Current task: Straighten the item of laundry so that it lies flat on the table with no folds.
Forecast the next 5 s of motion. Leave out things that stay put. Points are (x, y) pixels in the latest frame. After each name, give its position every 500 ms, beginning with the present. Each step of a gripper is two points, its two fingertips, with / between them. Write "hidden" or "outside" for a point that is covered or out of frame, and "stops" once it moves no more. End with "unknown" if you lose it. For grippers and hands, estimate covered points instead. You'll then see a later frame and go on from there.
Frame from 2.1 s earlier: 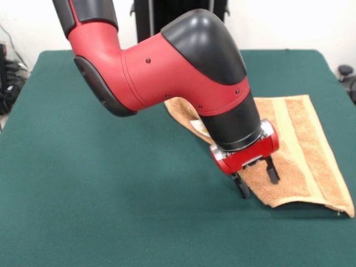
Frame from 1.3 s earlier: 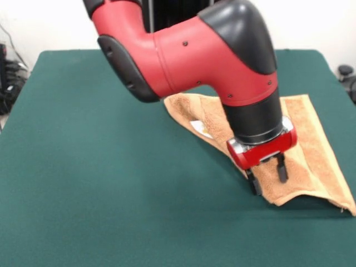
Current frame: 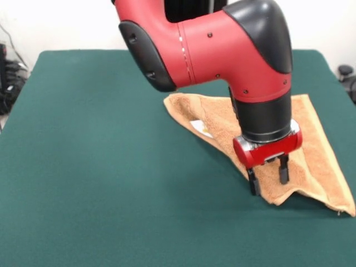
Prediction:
orange towel: (274, 146) (274, 147) (273, 148) (273, 148) (272, 148) (268, 147) (259, 146) (253, 144) (249, 140) (243, 136) (239, 134)
gripper: (282, 185)/(261, 192) (281, 188)/(261, 195) (269, 195)/(268, 195) (269, 195)/(268, 195) (269, 194)/(268, 194) (262, 188)/(262, 188) (245, 181)/(244, 181) (233, 167)/(232, 168) (228, 152)/(227, 152) (217, 139)/(217, 139) (209, 133)/(208, 134)

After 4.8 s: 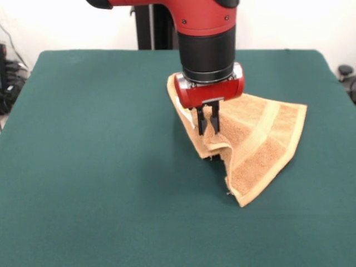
orange towel: (239, 135) (238, 134) (237, 133) (235, 131) (233, 131) (231, 131) (230, 135) (230, 138) (229, 139) stops
gripper: (211, 134)/(210, 134) (208, 134)/(208, 134) (208, 132)/(207, 132) (202, 130)/(202, 130) (200, 130)/(200, 130) (197, 127)/(196, 127) (196, 141)/(195, 141) (195, 154)/(176, 156) (195, 160)/(173, 162) (194, 168)/(172, 170) (192, 170)/(170, 172)

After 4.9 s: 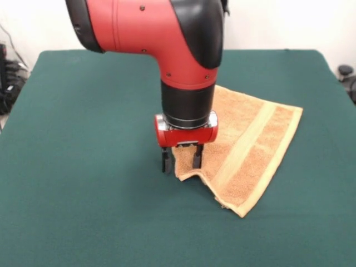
gripper: (193, 170)/(171, 172) (186, 171)/(164, 172) (184, 172)/(162, 173) (185, 173)/(163, 174) (186, 173)/(164, 176) (188, 155)/(165, 158) (199, 141)/(175, 143) (204, 143)/(180, 145) (203, 151)/(180, 153) (205, 168)/(183, 171) (209, 176)/(186, 180)

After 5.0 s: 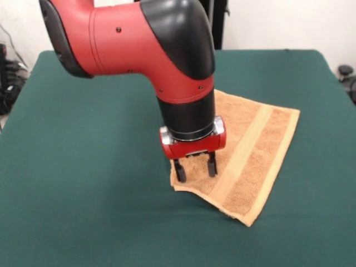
orange towel: (225, 145) (229, 146) (229, 147) (229, 147) (229, 147) (229, 147) (229, 147) (229, 147) (229, 148) (230, 150) (231, 160)
gripper: (209, 176)/(186, 180) (217, 180)/(195, 185) (258, 176)/(237, 182) (270, 181)/(249, 188) (270, 182)/(249, 188) (270, 182)/(249, 189) (270, 182)/(249, 189) (269, 181)/(248, 188) (269, 185)/(248, 191) (271, 190)/(249, 196) (275, 201)/(252, 207)

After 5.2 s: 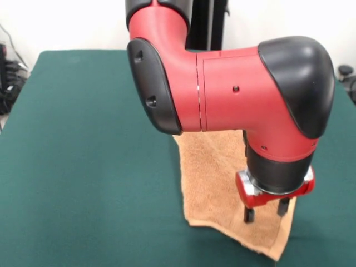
orange towel: (233, 170) (235, 181) (235, 181) (235, 181) (238, 180) (241, 178) (241, 178) (241, 178) (241, 178) (240, 179) (240, 181)
gripper: (278, 213)/(254, 218) (284, 235)/(258, 241) (284, 236)/(259, 240) (285, 237)/(259, 237) (288, 230)/(262, 230) (299, 207)/(274, 207) (322, 189)/(297, 187) (334, 182)/(309, 179) (329, 181)/(305, 177) (324, 187)/(300, 182) (325, 191)/(301, 186)

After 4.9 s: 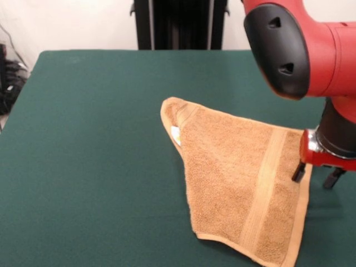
orange towel: (240, 181) (240, 181) (248, 183) (248, 183) (248, 183) (248, 183) (248, 183) (248, 183) (248, 183) (236, 183) (230, 182)
gripper: (325, 190)/(301, 186) (325, 192)/(301, 187) (320, 192)/(310, 190) (316, 192)/(316, 192) (316, 192)/(316, 192) (316, 192)/(316, 192) (316, 192)/(316, 192) (315, 192)/(315, 192) (315, 191)/(315, 191) (299, 193)/(299, 193) (268, 197)/(268, 197)

